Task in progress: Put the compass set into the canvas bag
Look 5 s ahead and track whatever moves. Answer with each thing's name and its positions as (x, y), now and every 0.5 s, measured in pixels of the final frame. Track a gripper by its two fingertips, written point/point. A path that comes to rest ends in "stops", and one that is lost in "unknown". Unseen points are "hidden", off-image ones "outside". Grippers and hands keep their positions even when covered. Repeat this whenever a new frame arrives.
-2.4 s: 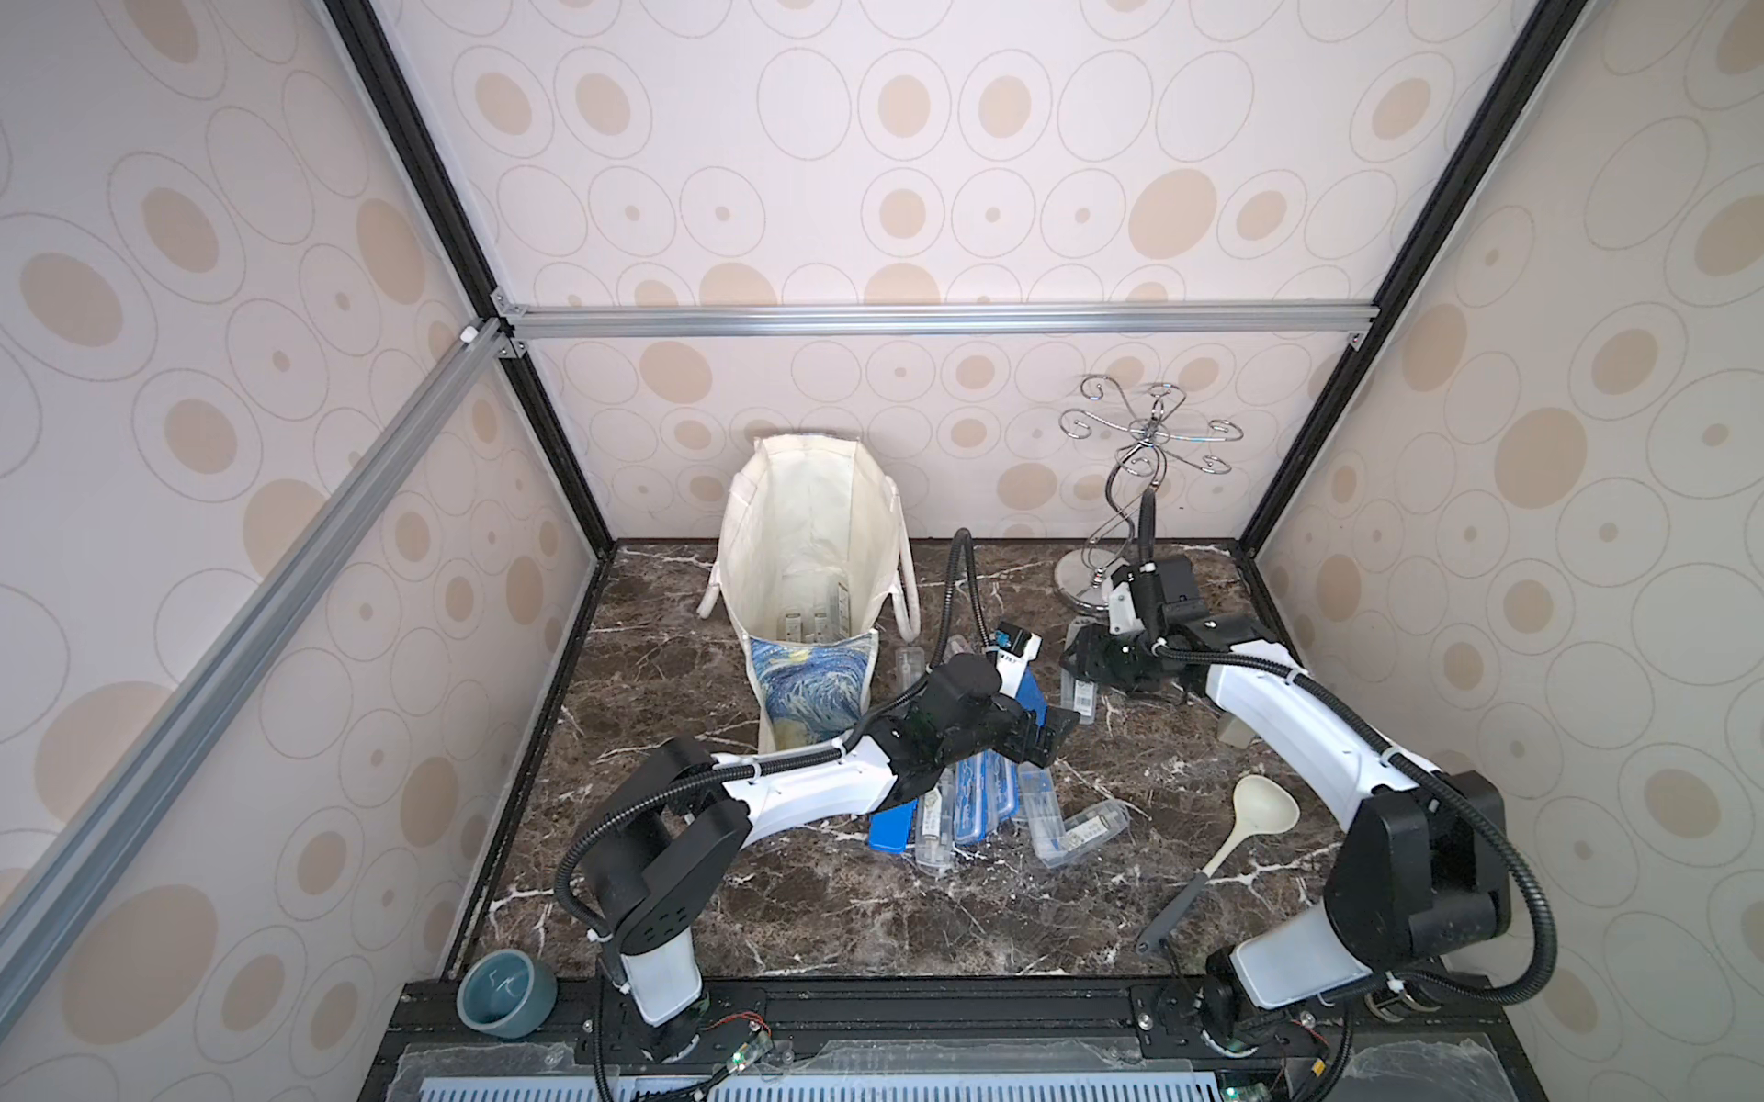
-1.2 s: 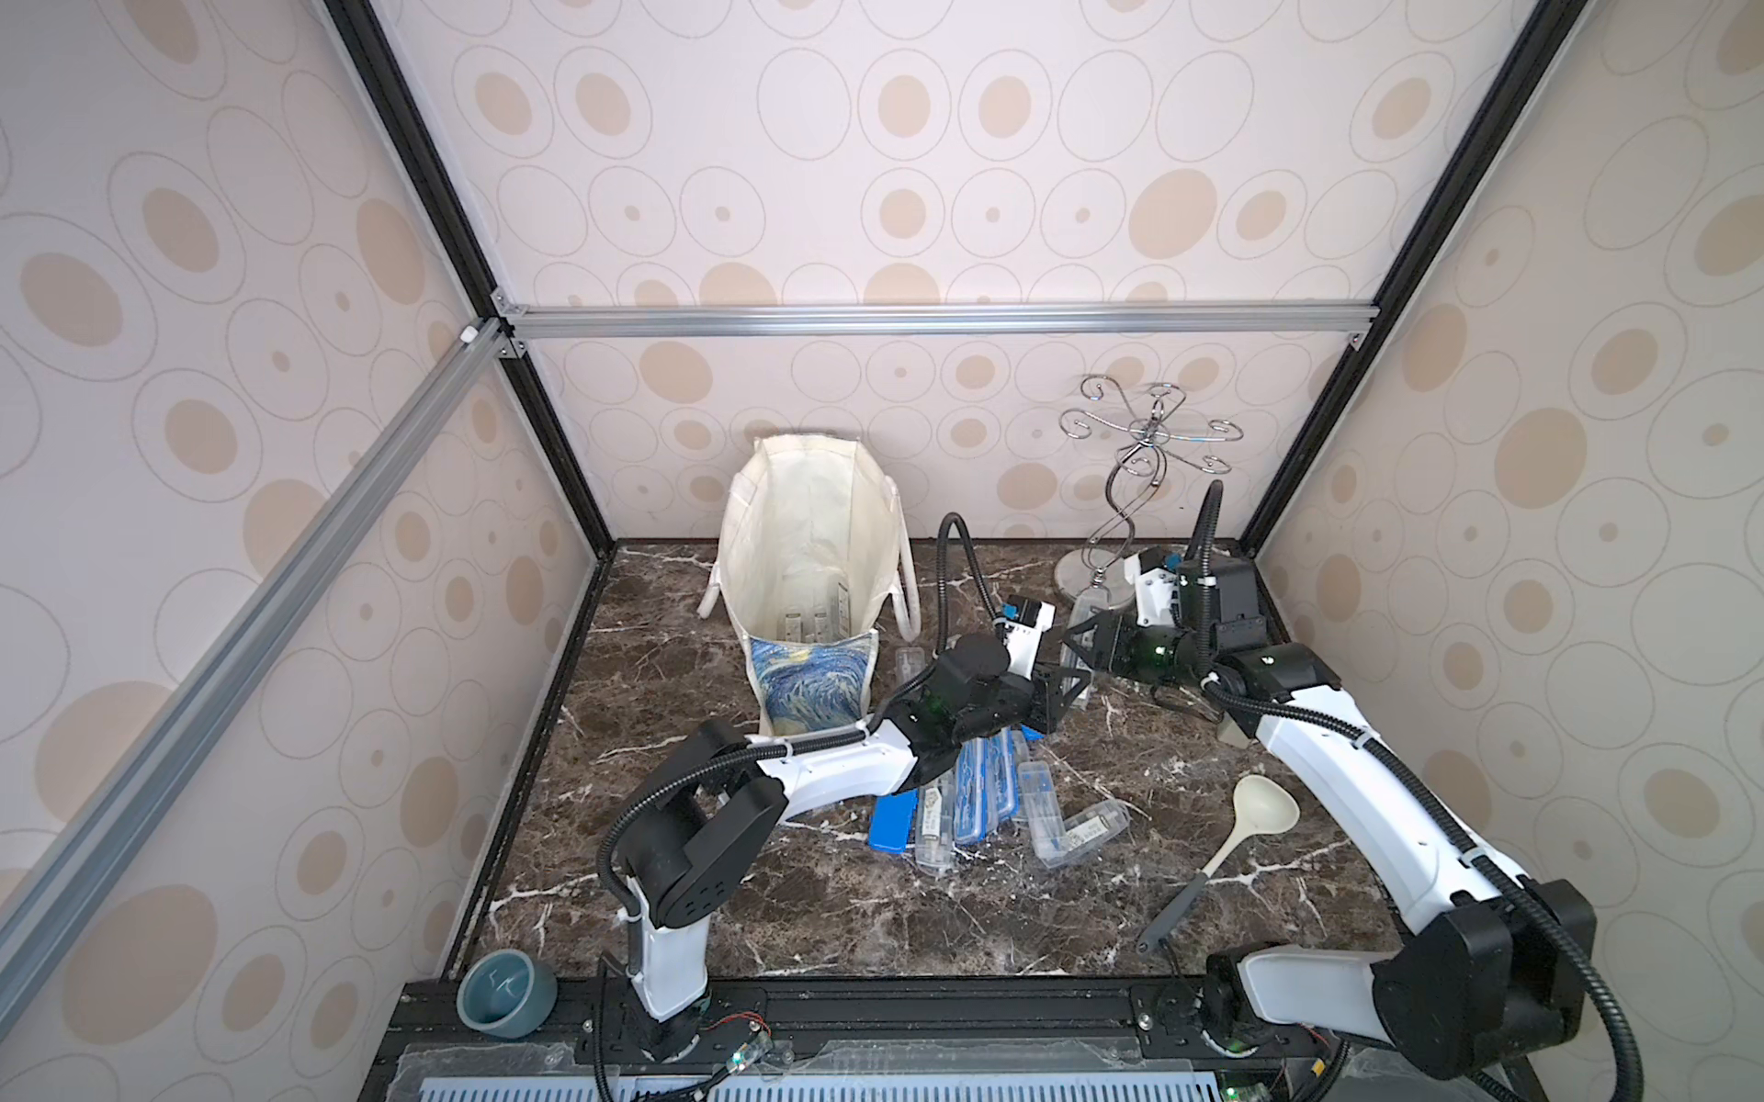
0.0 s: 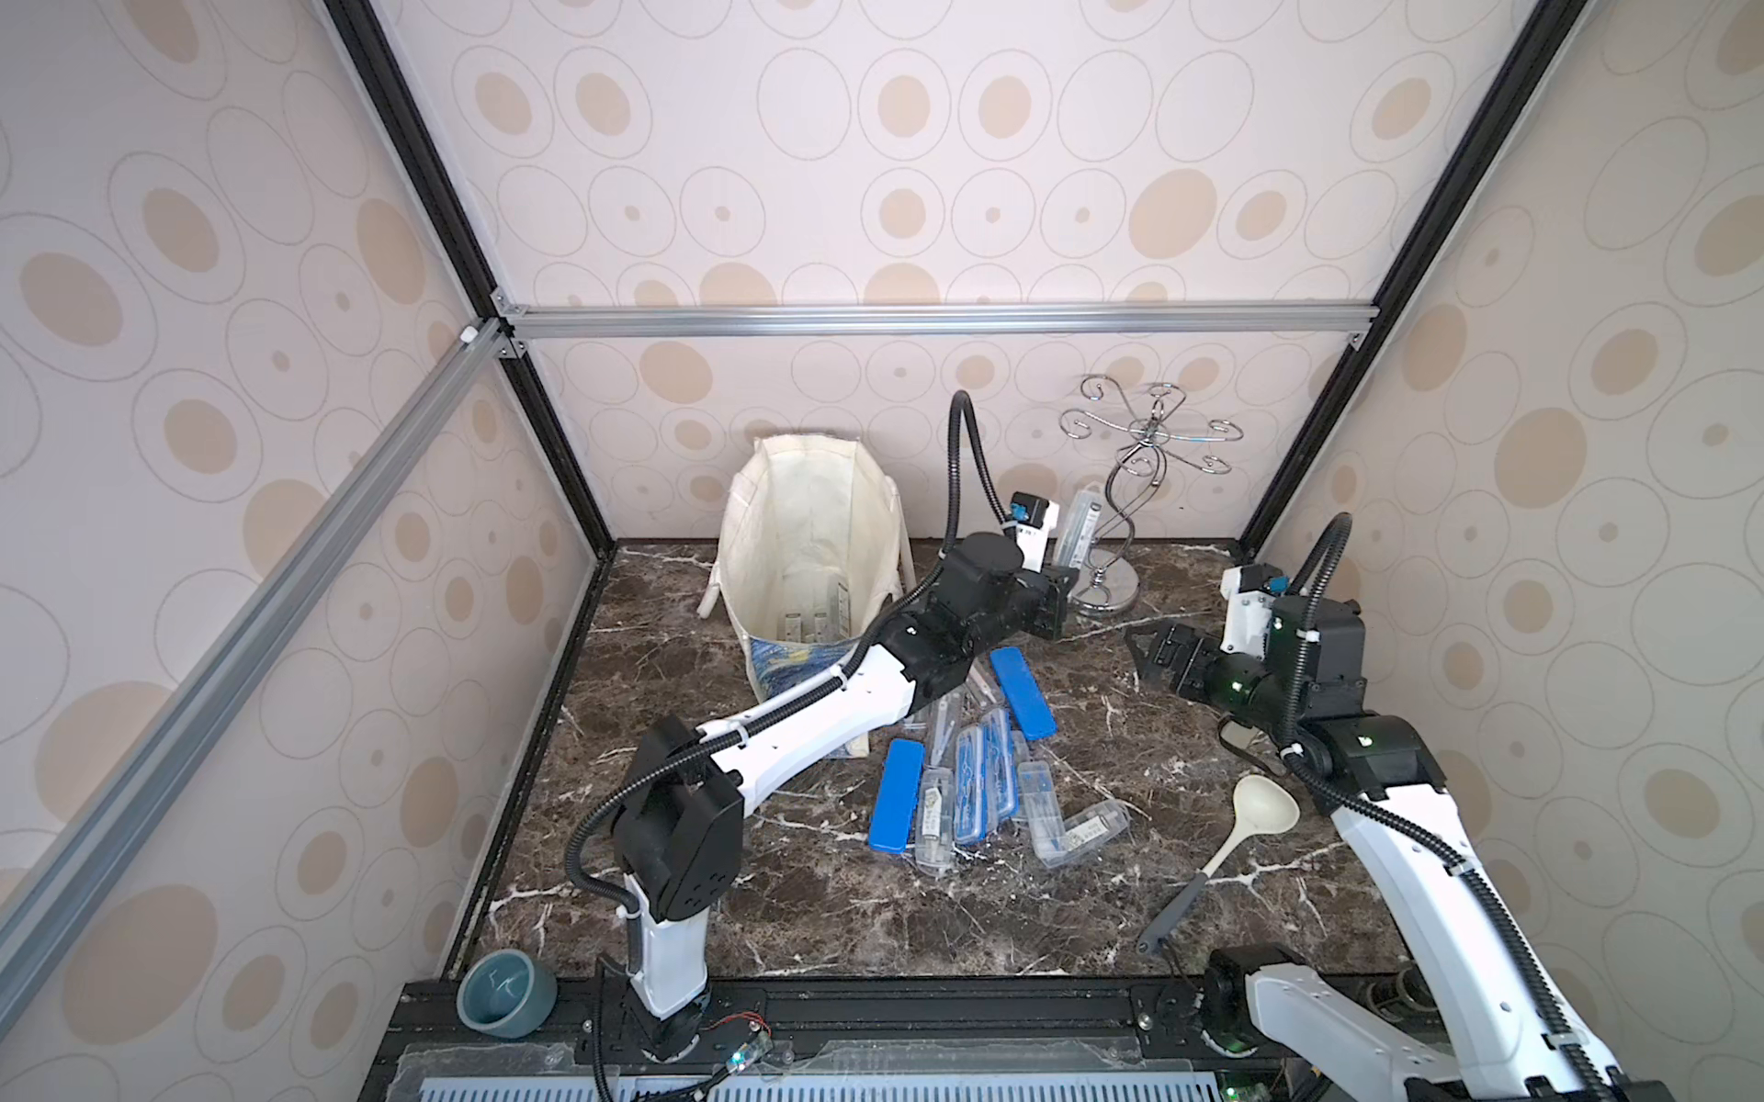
clear compass case: (1072, 540) (909, 490) hidden hidden hidden hidden hidden (810, 625) stops
robot's left gripper: (1059, 568)/(1069, 571) (882, 492)/(894, 492) (825, 545)/(836, 544) (819, 601)/(831, 600) (810, 596)/(846, 594) (795, 527)/(864, 522) (840, 523)/(909, 527) (972, 589)/(1039, 608) (986, 636)/(1052, 657) (970, 657)/(1035, 676) (969, 655)/(1035, 675)
robot's right gripper: (1131, 632)/(1190, 651) (1113, 667)/(1171, 687) (1106, 682)/(1165, 703) (1106, 687)/(1165, 708) (1101, 696)/(1161, 716) (1097, 712)/(1157, 732) (1090, 717)/(1149, 737) (1060, 705)/(1115, 716) (1025, 675)/(1072, 678) (992, 667)/(1035, 665) (1015, 673)/(1049, 669)

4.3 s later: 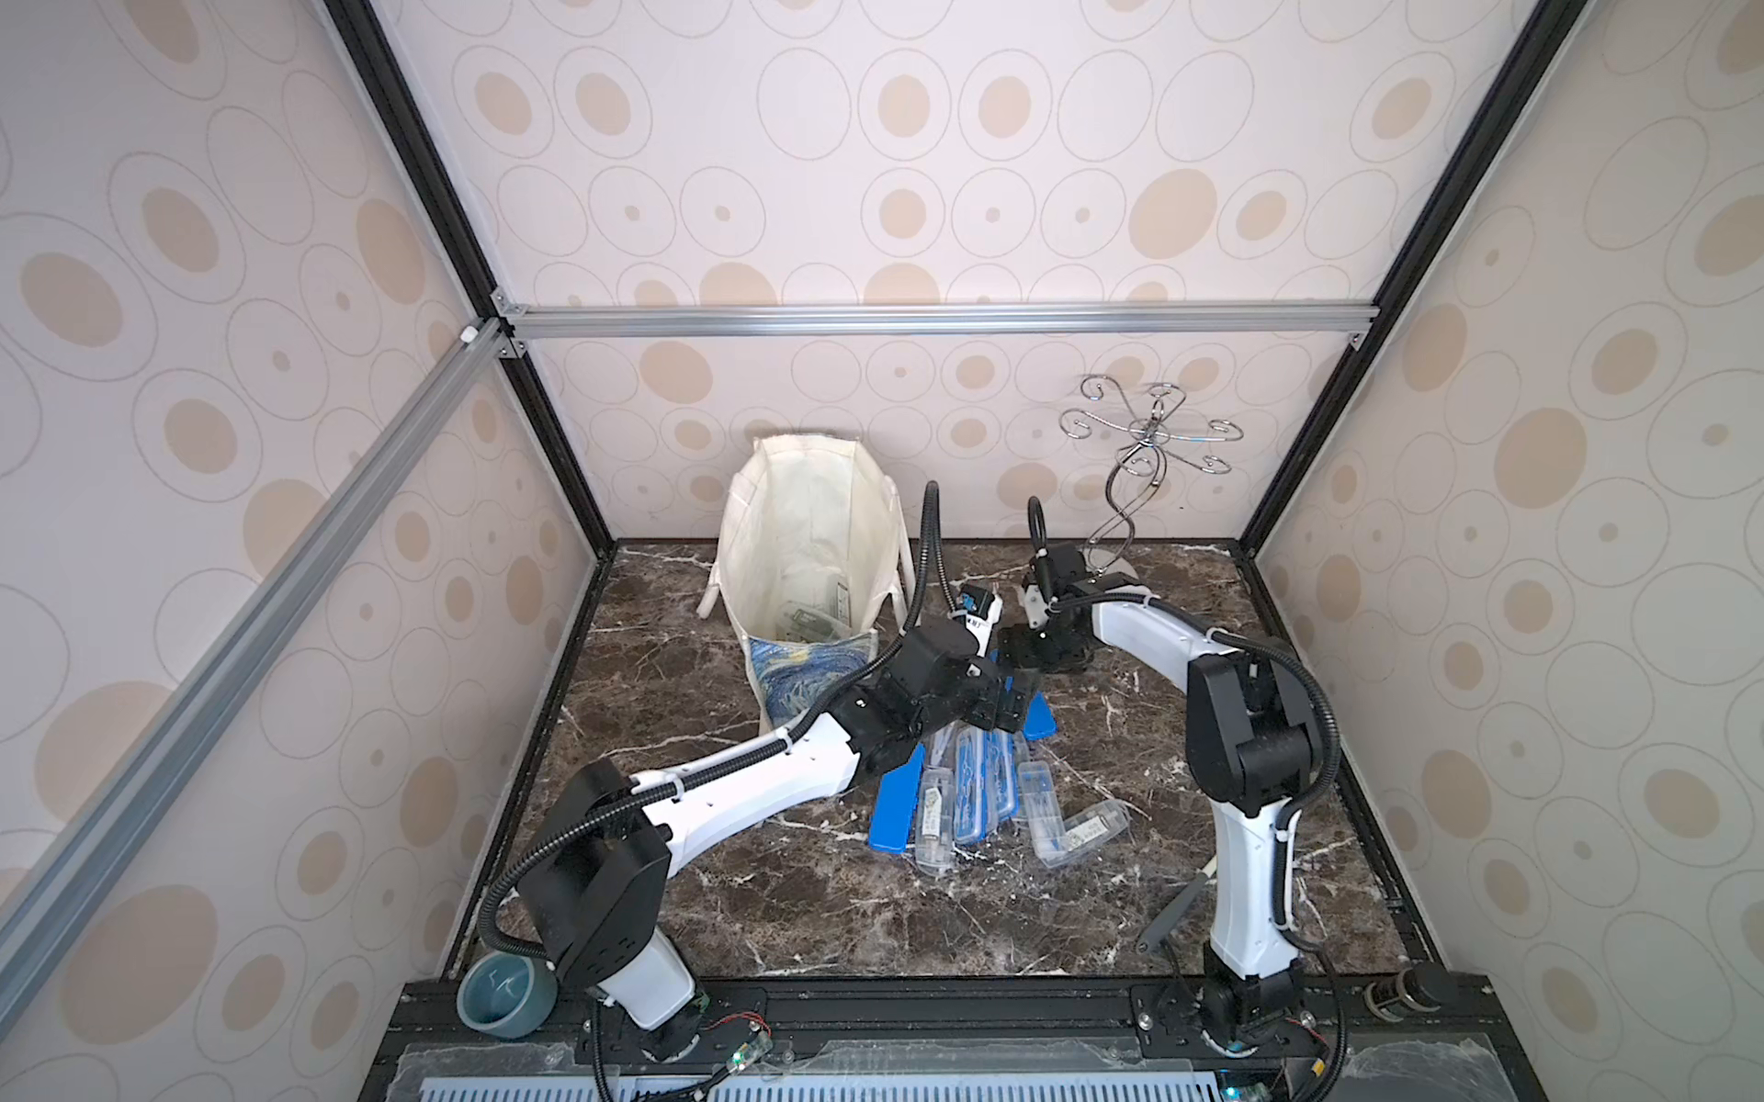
blue compass case: (1023, 692) (1031, 693) (1040, 694) (1058, 667) (1074, 643) (1080, 638) (1078, 637) (1080, 634) (1083, 631) (1064, 545) (841, 438)
robot's left gripper: (972, 657)/(1037, 676) (969, 655)/(1035, 674) (970, 660)/(1036, 679) (972, 663)/(1038, 681) (997, 665)/(1057, 676) (1049, 664)/(1084, 670) (1077, 672)/(1089, 674) (1077, 669)/(1084, 670) (1078, 667)/(1087, 668) (1048, 584)/(1059, 586) (849, 489)/(860, 488)
robot's right gripper: (999, 667)/(1043, 667) (1007, 675)/(1047, 671) (1017, 673)/(1046, 670) (1038, 632)/(1068, 635) (1055, 611)/(1084, 616) (1061, 604)/(1091, 608) (1060, 601)/(1089, 606) (1060, 597)/(1093, 603) (1085, 591)/(1149, 604) (1147, 602)/(1220, 621) (1129, 643)/(1201, 659)

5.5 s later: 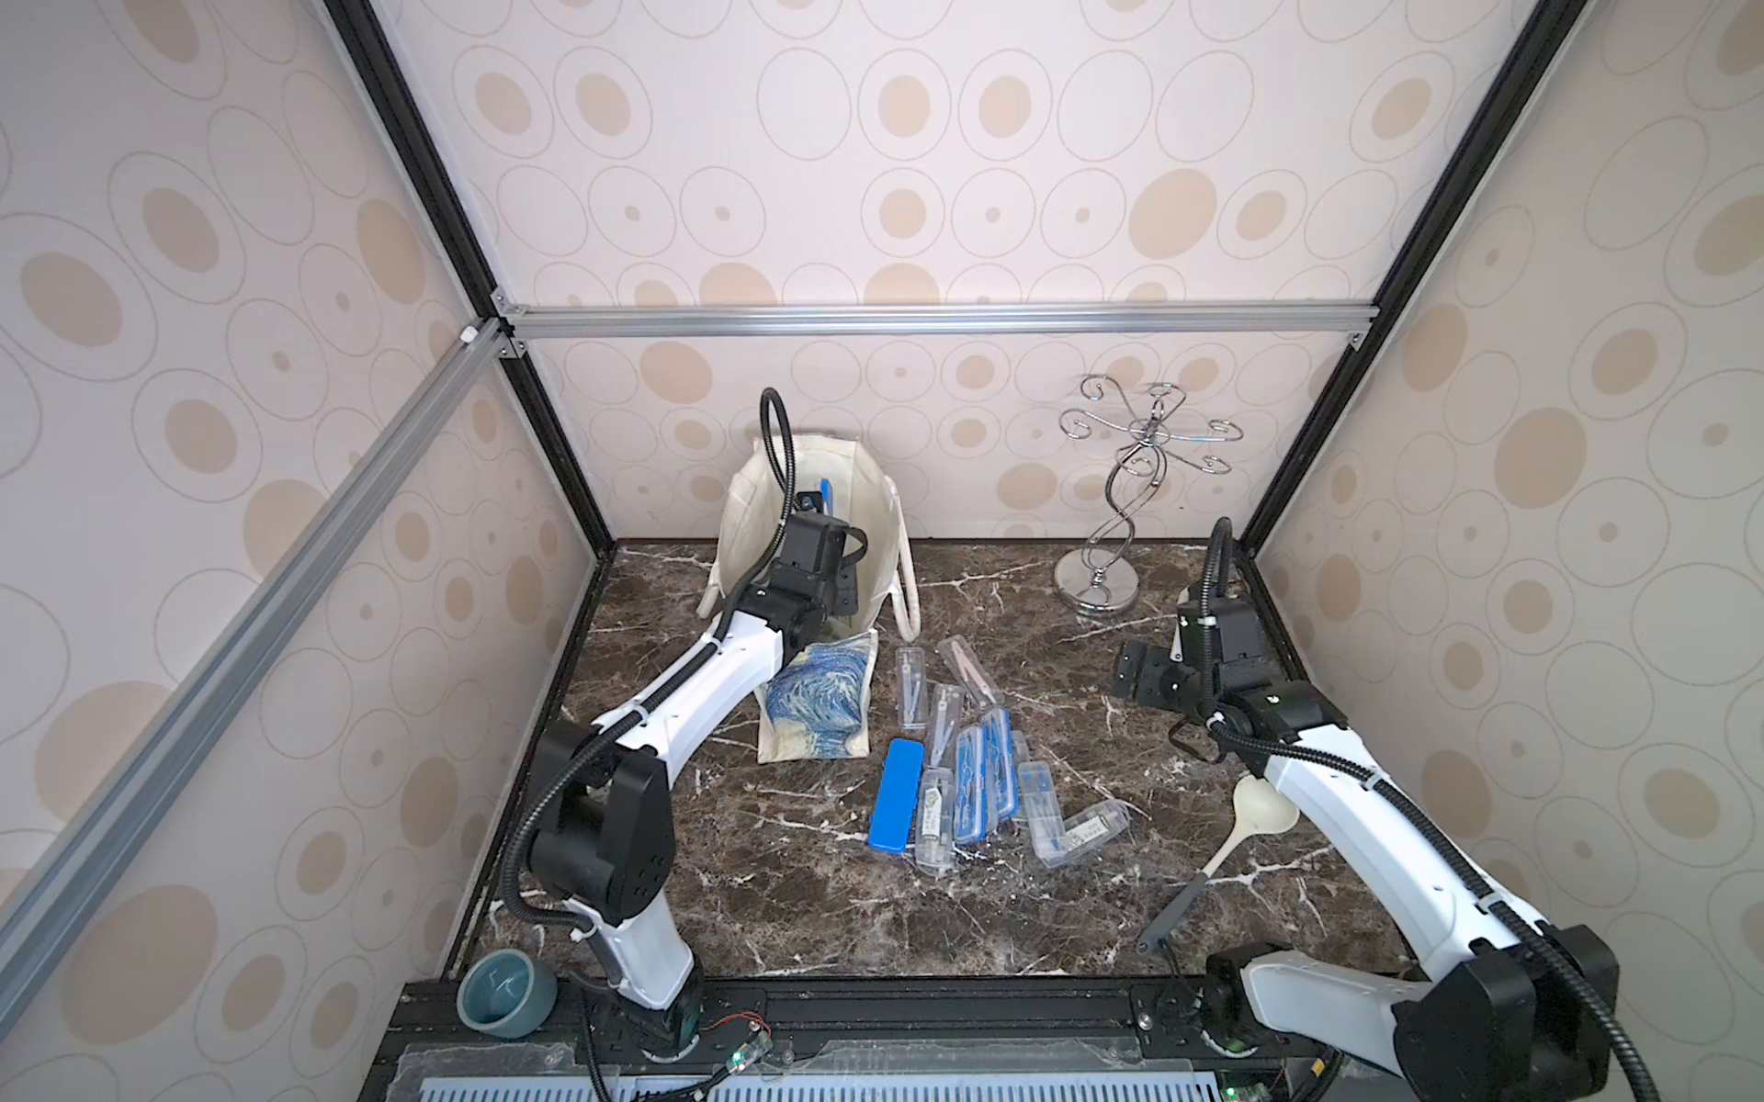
blue compass case: (827, 532) hidden hidden hidden hidden hidden (802, 639) stops
clear compass case with bluish insert: (1042, 810) (1042, 810) (1042, 810) (1042, 810) (1042, 810) (1042, 810) (1043, 809) (1047, 806) (1051, 803) (1057, 777) (1076, 701)
robot's left gripper: (820, 572)/(830, 571) (824, 609)/(834, 608) (813, 609)/(847, 607) (802, 569)/(857, 564) (813, 541)/(883, 538) (917, 562)/(988, 578) (977, 639)/(1044, 656) (950, 662)/(1018, 673) (946, 661)/(1014, 671) (946, 661)/(1014, 671) (968, 668)/(1031, 684)
robot's right gripper: (1121, 659)/(1191, 674) (1115, 668)/(1184, 682) (1110, 671)/(1179, 684) (1107, 673)/(1175, 686) (1096, 685)/(1164, 696) (1080, 715)/(1136, 721) (1049, 772)/(1099, 769) (1029, 807)/(1074, 797) (1031, 809)/(1061, 803) (1029, 792)/(1054, 787) (1066, 693)/(1091, 695)

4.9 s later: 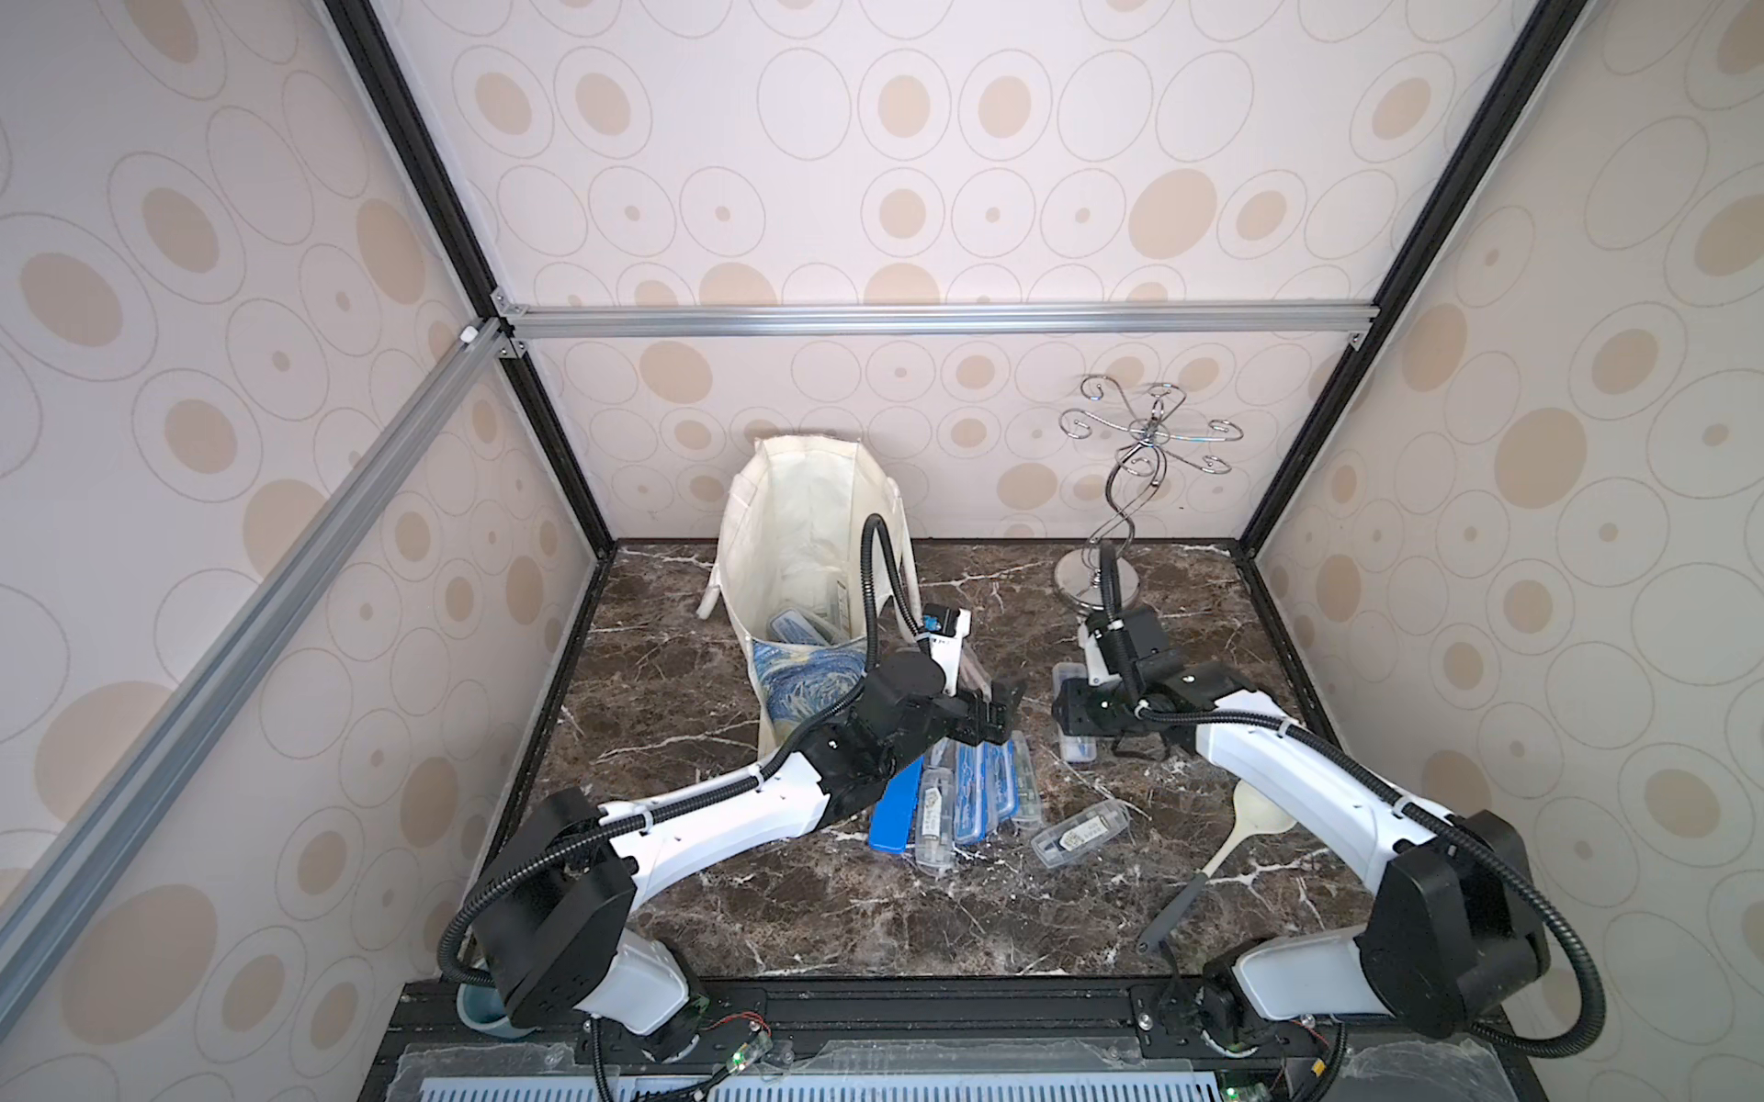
clear compass case with bluish insert: (1075, 711) (1081, 660) (1082, 634) (1080, 631) (1080, 628) (1083, 623) (1073, 578) (982, 518) (854, 468) hidden hidden
robot's left gripper: (959, 666)/(1023, 680) (1020, 686)/(1072, 711) (1048, 689)/(1085, 706) (1061, 667)/(1088, 676) (1072, 662)/(1084, 666) (1072, 658)/(1080, 661) (1074, 651)/(1083, 654) (971, 520)/(983, 520) (810, 514)/(822, 512) (820, 590)/(831, 589) (809, 601)/(834, 599)
robot's right gripper: (1055, 710)/(1081, 711) (1069, 640)/(1093, 645) (1064, 628)/(1087, 633) (1062, 626)/(1084, 631) (1064, 623)/(1085, 628) (1064, 618)/(1088, 624) (1095, 608)/(1155, 623) (1140, 638)/(1210, 657) (1109, 681)/(1176, 697) (1099, 696)/(1164, 712) (1094, 704)/(1159, 720)

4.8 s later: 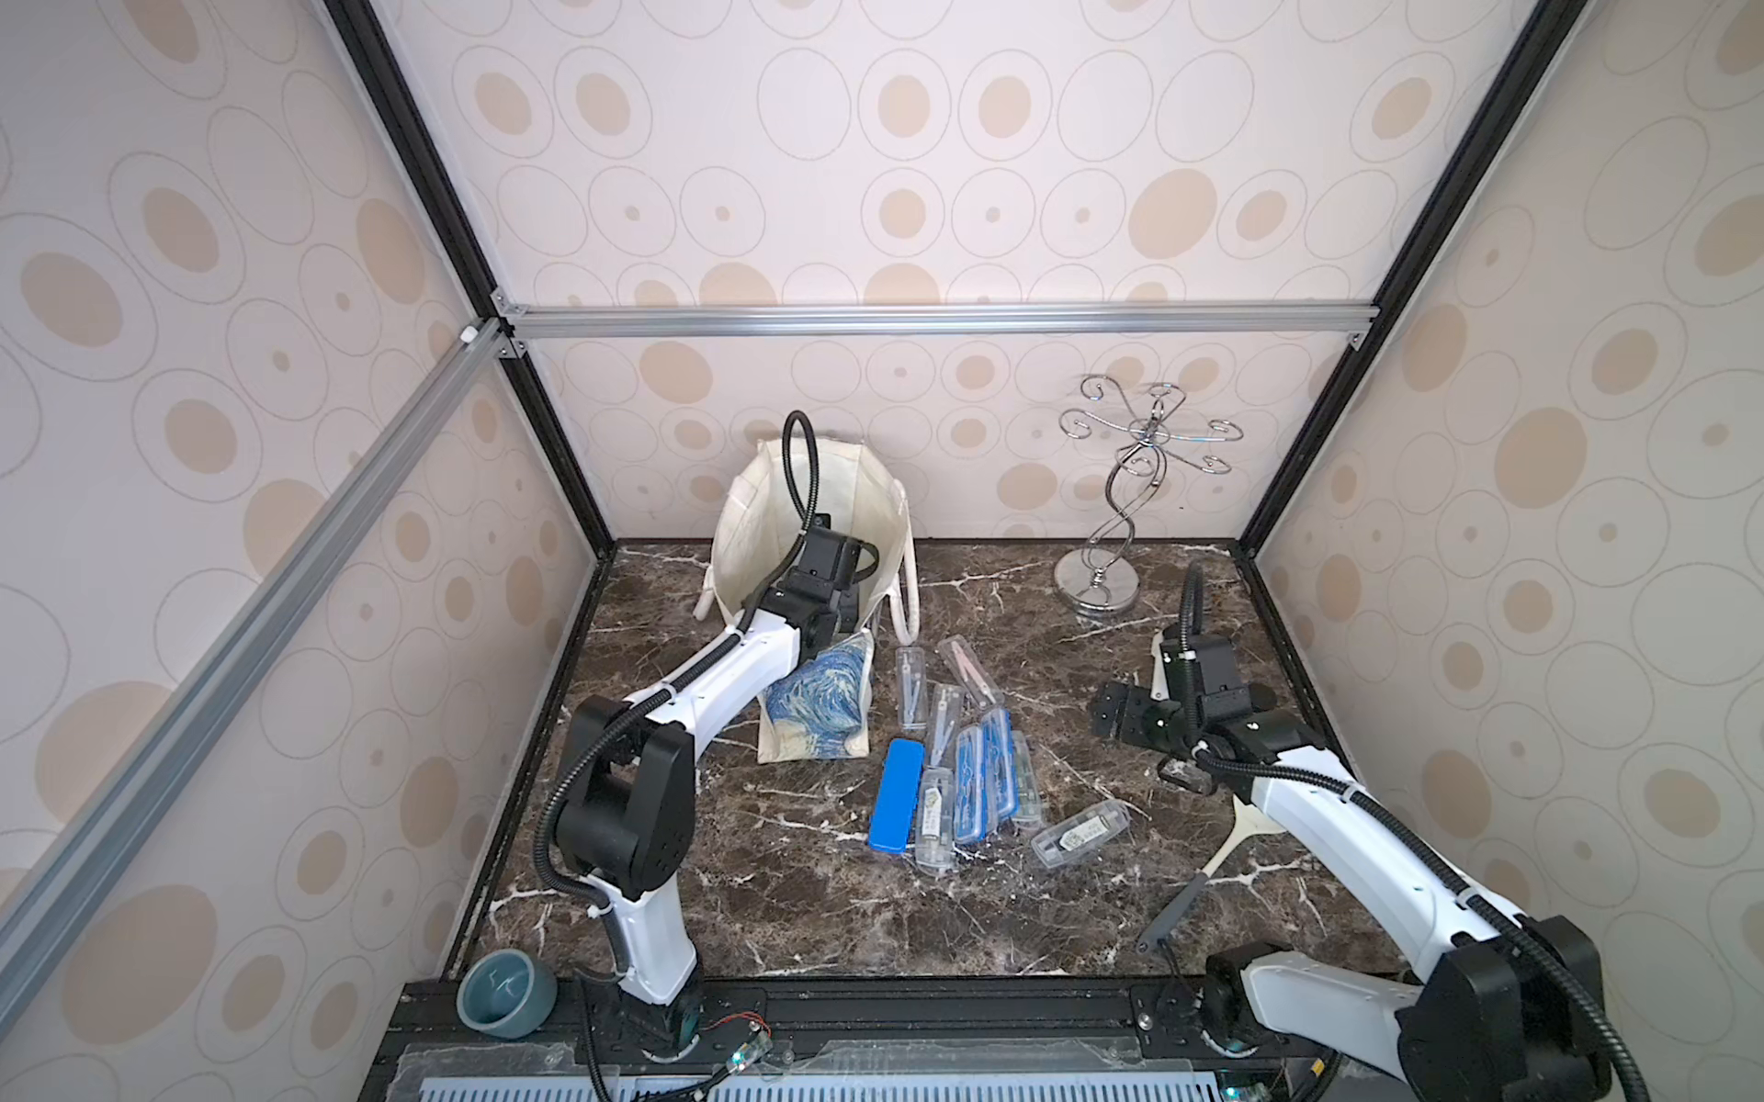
clear compass case with white label: (1080, 832) (1080, 832) (1080, 832) (1080, 832) (1080, 832) (1080, 832) (1075, 829) (1067, 824) (1068, 817) (1073, 788) (1087, 712)
robot's left gripper: (814, 597)/(829, 596) (804, 601)/(847, 598) (786, 547)/(857, 540) (895, 560)/(965, 576) (993, 654)/(1058, 682) (980, 671)/(1045, 696) (974, 673)/(1039, 697) (972, 672)/(1038, 696) (968, 668)/(1035, 692) (971, 682)/(1035, 707) (1012, 683)/(1066, 716)
robot's right gripper: (1095, 703)/(1160, 719) (1090, 709)/(1154, 724) (1084, 717)/(1147, 732) (1084, 738)/(1149, 753) (1096, 777)/(1163, 796) (1061, 822)/(1127, 840) (1047, 807)/(1105, 823) (1045, 804)/(1088, 810) (1051, 799)/(1082, 803) (1055, 762)/(1085, 765) (1074, 683)/(1103, 687)

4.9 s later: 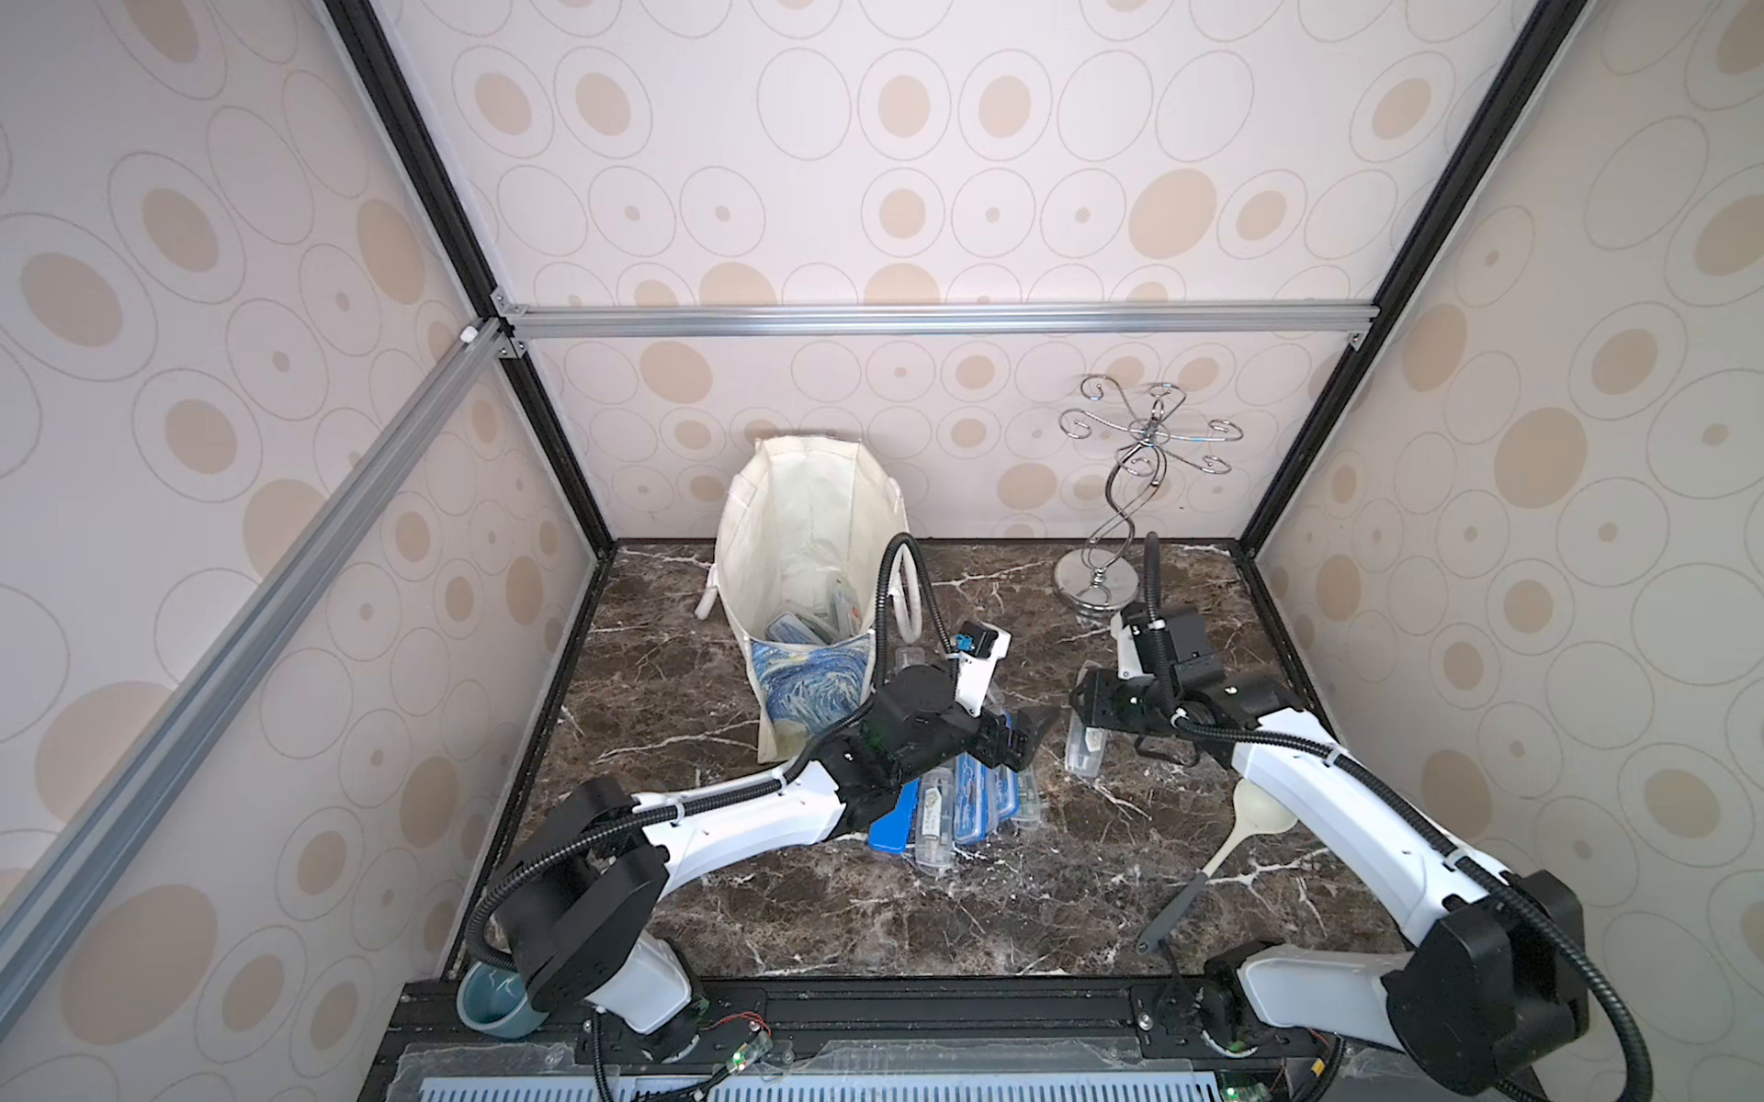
clear compass case with white label: (1089, 722) (1078, 672) (1075, 669) (1075, 664) (1083, 645) (1034, 534) (830, 482) hidden hidden hidden hidden
robot's left gripper: (998, 677)/(1056, 708) (1041, 702)/(1080, 730) (1067, 695)/(1085, 705) (1071, 693)/(1079, 696) (1081, 665)/(1090, 668) (1027, 557)/(1039, 560) (827, 506)/(839, 505) (820, 597)/(831, 597) (812, 604)/(842, 603) (796, 571)/(863, 567) (869, 545)/(943, 557)
robot's right gripper: (1075, 697)/(1103, 701) (1063, 657)/(1089, 661) (1059, 653)/(1084, 657) (1058, 648)/(1089, 653) (1121, 627)/(1189, 643) (1140, 657)/(1212, 676) (1116, 692)/(1185, 709) (1113, 699)/(1181, 716) (1109, 704)/(1177, 720) (1101, 710)/(1168, 726) (1083, 721)/(1146, 736)

